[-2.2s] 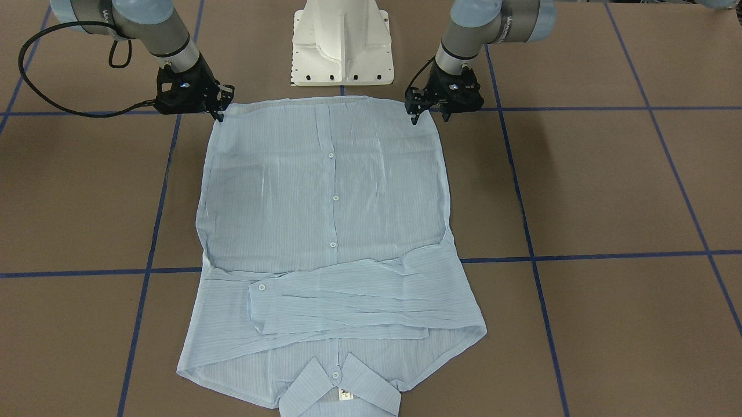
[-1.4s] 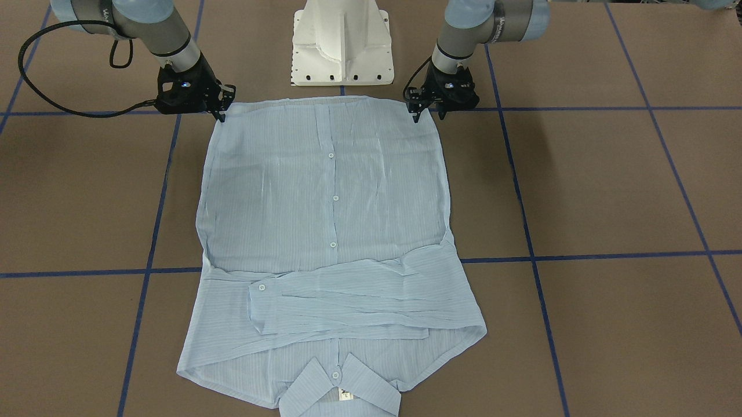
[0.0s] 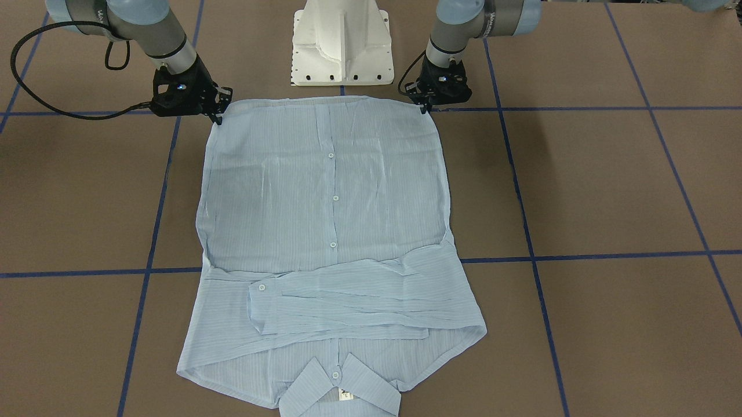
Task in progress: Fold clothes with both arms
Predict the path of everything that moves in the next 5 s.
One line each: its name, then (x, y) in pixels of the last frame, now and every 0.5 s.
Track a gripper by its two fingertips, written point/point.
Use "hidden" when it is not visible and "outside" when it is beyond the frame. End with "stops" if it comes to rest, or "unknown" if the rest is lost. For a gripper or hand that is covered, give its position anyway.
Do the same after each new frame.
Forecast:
light blue shirt: (328, 257) (328, 256) (328, 259) (328, 270) (328, 283) (328, 296) (329, 302) stops
robot's left gripper: (425, 109)/(422, 110) (421, 102)/(421, 102) (429, 110)/(429, 110) (446, 124)/(446, 124) (444, 129)/(444, 129) (456, 179)/(456, 179) (473, 247)/(473, 247) (482, 294)/(481, 294) (482, 312)/(482, 312) (478, 313)/(472, 315) (493, 304)/(461, 313)
robot's right gripper: (219, 123)/(219, 123) (218, 124)/(217, 124) (206, 136)/(206, 136) (194, 146)/(194, 146) (193, 155)/(193, 155) (186, 201)/(186, 201) (171, 273)/(170, 273) (179, 318)/(179, 318) (180, 339)/(180, 339) (197, 335)/(195, 334) (214, 324)/(179, 319)

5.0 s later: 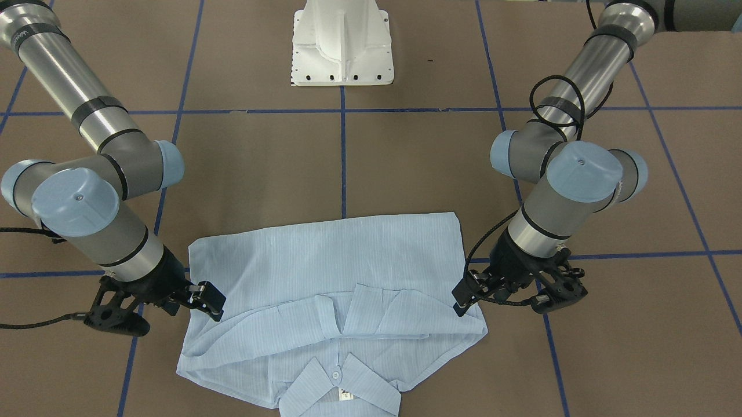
light blue shirt: (330, 307) (330, 307) (329, 305) (327, 302) (324, 299) (307, 269) (281, 224) (255, 179) stops
robot's left gripper: (494, 303)/(461, 312) (498, 294)/(461, 303) (499, 292)/(463, 300) (502, 291)/(466, 299) (502, 290)/(466, 299) (501, 286)/(465, 293) (494, 278)/(459, 285) (490, 271)/(455, 277) (448, 236)/(413, 238) (403, 199)/(370, 205) (395, 188)/(364, 195)
robot's right gripper: (216, 321)/(179, 316) (216, 278)/(177, 276) (212, 259)/(175, 258) (209, 251)/(193, 250) (197, 236)/(197, 236) (177, 153)/(176, 154) (203, 75)/(203, 75) (218, 39)/(218, 39) (243, 57)/(222, 64) (231, 85)/(196, 96) (228, 93)/(192, 103)

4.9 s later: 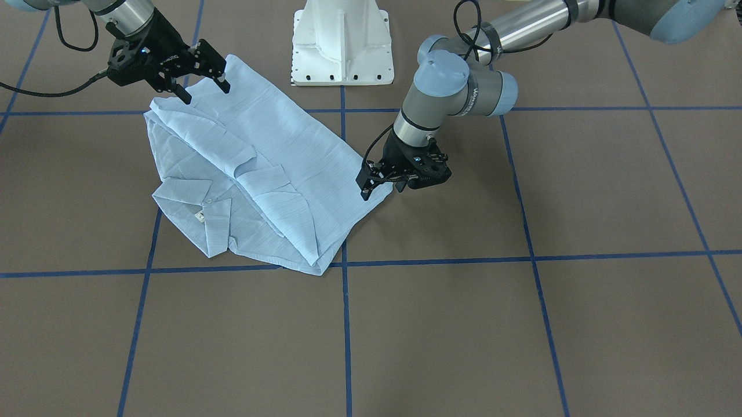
light blue shirt: (253, 177) (253, 177) (253, 177) (253, 177) (253, 177) (253, 177) (253, 177) (253, 177) (253, 177) (272, 195) (295, 216)
robot's left gripper: (396, 189)/(365, 196) (392, 183)/(363, 190) (386, 177)/(364, 182) (372, 174)/(372, 174) (385, 173)/(369, 177) (394, 171)/(367, 178) (387, 175)/(372, 179) (384, 176)/(372, 179) (374, 177)/(374, 177) (397, 205)/(397, 205) (407, 266)/(407, 266)
robot's right gripper: (228, 93)/(192, 103) (226, 94)/(190, 105) (225, 95)/(189, 106) (223, 98)/(187, 108) (222, 101)/(186, 110) (225, 104)/(189, 113) (224, 107)/(188, 115) (223, 108)/(187, 117) (221, 111)/(185, 119) (218, 115)/(182, 122) (217, 118)/(181, 125)

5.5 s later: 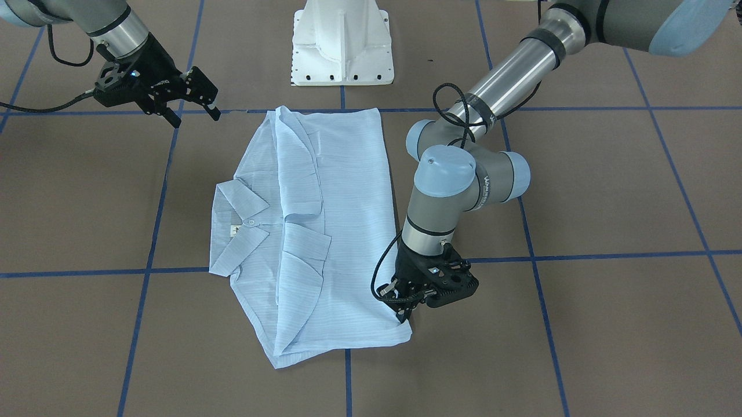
robot's left gripper: (403, 318)/(403, 318) (402, 333)/(393, 335) (451, 332)/(412, 337) (505, 297)/(464, 299) (531, 258)/(491, 259) (536, 254)/(496, 255) (537, 253)/(497, 254) (534, 253)/(495, 254) (529, 253)/(490, 253) (525, 252)/(485, 252) (521, 251)/(482, 251)
robot's right gripper: (218, 119)/(181, 126) (218, 120)/(182, 127) (229, 128)/(192, 135) (271, 136)/(231, 140) (309, 131)/(269, 135) (315, 128)/(278, 135) (312, 130)/(277, 137) (306, 134)/(271, 141) (295, 139)/(259, 146) (275, 138)/(238, 145) (242, 136)/(204, 140)

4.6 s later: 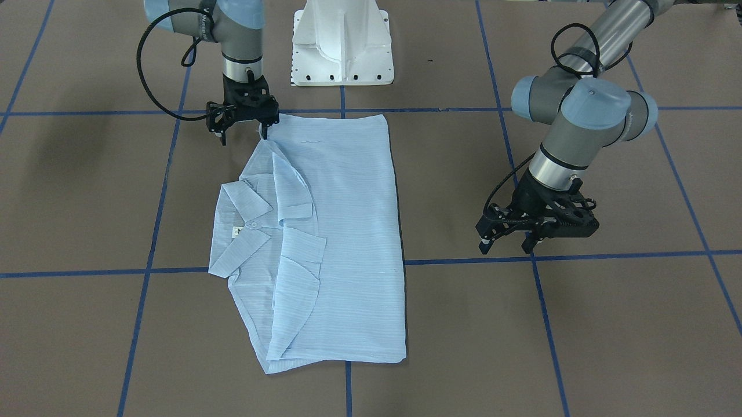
robot's left gripper: (523, 251)/(484, 251) (521, 251)/(482, 251) (521, 251)/(482, 251) (521, 250)/(482, 250) (521, 251)/(482, 251) (521, 251)/(482, 251) (518, 251)/(479, 251) (509, 249)/(470, 249) (496, 244)/(458, 244) (490, 240)/(451, 239) (441, 191)/(406, 190)
robot's right gripper: (264, 138)/(227, 144) (241, 136)/(202, 140) (273, 149)/(234, 156) (304, 172)/(265, 180) (304, 181)/(267, 190) (300, 180)/(263, 190) (291, 183)/(254, 194) (260, 195)/(221, 205) (206, 197)/(162, 206) (211, 195)/(165, 208) (229, 166)/(184, 178)

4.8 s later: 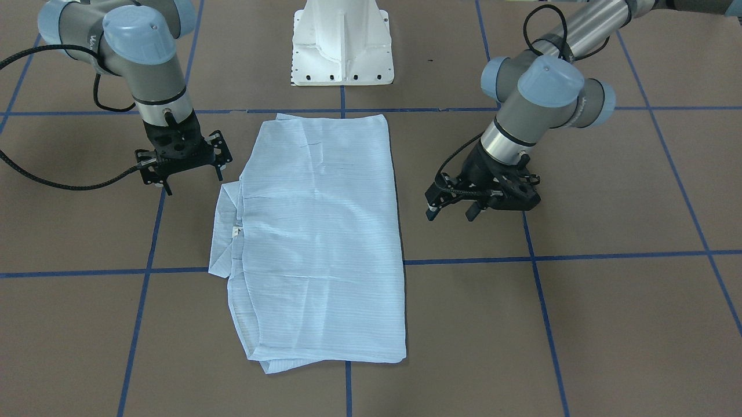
robot's left gripper: (467, 220)/(431, 219) (415, 153)/(380, 152) (393, 128)/(360, 130) (393, 124)/(361, 127) (391, 126)/(364, 129) (389, 126)/(363, 129) (388, 125)/(362, 128) (387, 125)/(362, 127) (383, 126)/(364, 128) stops
robot's right gripper: (218, 180)/(172, 193) (240, 151)/(196, 159) (249, 129)/(207, 136) (255, 124)/(214, 131) stops

